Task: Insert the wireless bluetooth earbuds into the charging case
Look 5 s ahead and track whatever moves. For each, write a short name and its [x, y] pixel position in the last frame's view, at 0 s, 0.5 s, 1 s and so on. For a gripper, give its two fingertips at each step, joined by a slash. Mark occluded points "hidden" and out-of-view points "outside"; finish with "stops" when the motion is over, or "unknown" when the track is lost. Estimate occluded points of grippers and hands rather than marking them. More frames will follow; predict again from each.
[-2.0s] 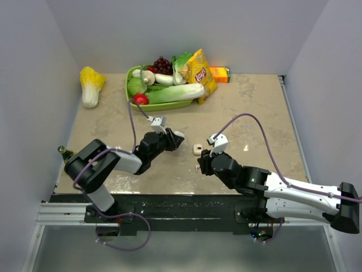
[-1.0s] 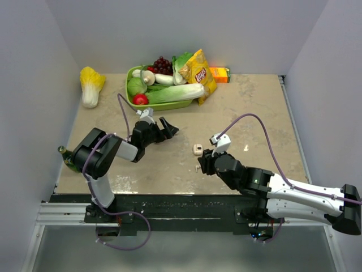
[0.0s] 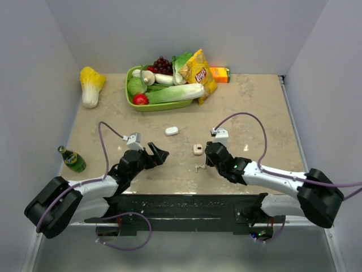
robot's left gripper: [154, 156]/[167, 152] [155, 151]/[165, 148] [156, 154]/[166, 150] [156, 155]/[166, 152] [164, 147]/[180, 146] [188, 132]/[204, 138] [186, 139]/[202, 146] [185, 139]/[200, 146] [188, 140]/[202, 146] stops
robot's right gripper: [207, 154]/[211, 154] [204, 153]/[204, 153] [198, 152]/[198, 152] [193, 149]/[193, 149] [208, 133]/[216, 133] [212, 139]/[220, 139] stops

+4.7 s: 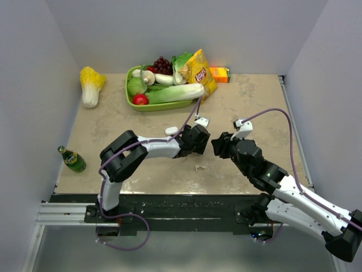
beige charging case: hidden hidden [177, 158] [178, 162] [179, 168] [180, 166] [180, 165] [180, 163] [180, 161] stops
robot's left gripper: [188, 141]/[201, 146] [186, 143]/[196, 147] [175, 140]/[184, 147] [176, 154]/[183, 163] [180, 162]/[186, 174] [180, 159]/[186, 171] [180, 158]/[186, 170] [179, 156]/[186, 168] [177, 154]/[185, 166] stops
robot's right gripper: [212, 140]/[220, 139] [213, 142]/[221, 141] [200, 135]/[208, 133] [193, 144]/[200, 140] [182, 157]/[191, 151] [179, 160]/[189, 154] [179, 159]/[189, 153] [178, 160]/[188, 154] [181, 157]/[191, 151] [185, 155]/[195, 150] [181, 155]/[190, 151]

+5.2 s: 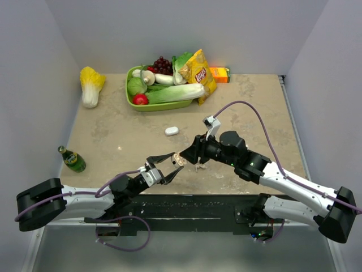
beige charging case: [179, 160] [178, 160] [179, 160] [184, 154] [187, 157] [191, 162] stops
robot's left gripper: [176, 153]/[183, 166] [176, 153]/[183, 166] [176, 153]/[183, 166] [173, 147]/[184, 162] [173, 144]/[186, 163] [185, 156]/[190, 175] [194, 162]/[195, 173] [195, 163]/[196, 175] [195, 163]/[196, 174] [195, 163]/[196, 172] [195, 164]/[195, 171]
robot's right gripper: [180, 154]/[186, 151] [179, 155]/[183, 153] [182, 155]/[182, 154] [187, 148]/[188, 148] [194, 146]/[194, 145] [191, 152]/[191, 152] [191, 155]/[191, 155] stops

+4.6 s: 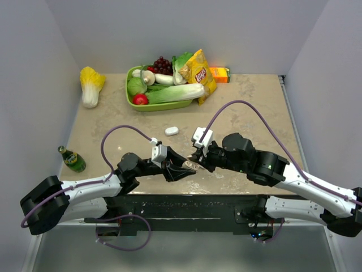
beige charging case: [191, 164] [190, 164] [187, 164] [174, 159] [172, 158] [172, 158] [172, 158] [171, 158] stops
robot's left gripper: [195, 164]/[195, 171] [195, 164]/[195, 171] [190, 165]/[191, 171] [175, 158]/[177, 164] [176, 158]/[178, 164] [176, 158]/[178, 163] [175, 157]/[178, 163] stops
robot's right gripper: [191, 157]/[191, 156] [190, 157]/[191, 156] [190, 148]/[199, 138] [201, 162]/[205, 161] [201, 169]/[201, 169] [195, 168]/[202, 166] [193, 169]/[199, 166] [191, 168]/[198, 166] [192, 168]/[198, 166] [194, 168]/[197, 167] [191, 158]/[193, 157]

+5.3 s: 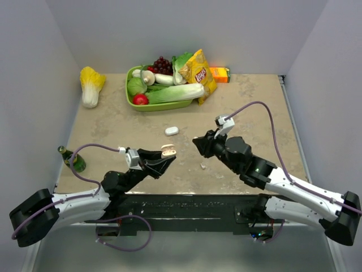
beige charging case: [169, 151] [180, 139] [192, 137] [199, 131] [200, 128] [200, 127] [199, 126] [199, 126] [197, 127] [196, 128] [194, 129]
beige earbud: [195, 138] [200, 128] [203, 127] [208, 125] [209, 124] [208, 124] [208, 123] [208, 123] [206, 125] [204, 127] [202, 129]
robot's left gripper: [172, 151]/[175, 155] [184, 139]/[187, 143] [195, 139]/[198, 143] [203, 130]/[206, 136] [205, 128]/[207, 135] [205, 127]/[208, 133] [204, 126]/[207, 133] [204, 126]/[207, 133] [204, 126]/[207, 133] [202, 127]/[204, 134] [198, 130]/[201, 136]
robot's right gripper: [194, 139]/[197, 138] [198, 129]/[201, 127] [200, 128]/[202, 126] [206, 126]/[208, 124] [207, 125]/[209, 123] [206, 125]/[208, 123] [206, 124]/[208, 122] [206, 124]/[208, 122] [203, 126]/[207, 122] [204, 128]/[213, 121] [212, 119]/[223, 116]

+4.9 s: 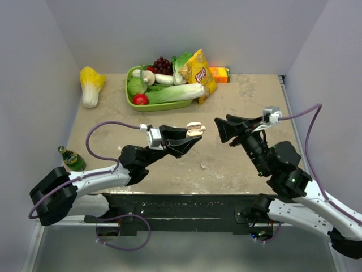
robot's right gripper: [214, 118]/[225, 115] [209, 123]/[219, 120] [205, 125]/[215, 122] [205, 126]/[214, 123] [205, 126]/[214, 123] [206, 127]/[216, 124] [205, 128]/[215, 124] [211, 126]/[222, 123] [205, 128]/[215, 124] [202, 126]/[212, 122] [212, 123]/[222, 120]

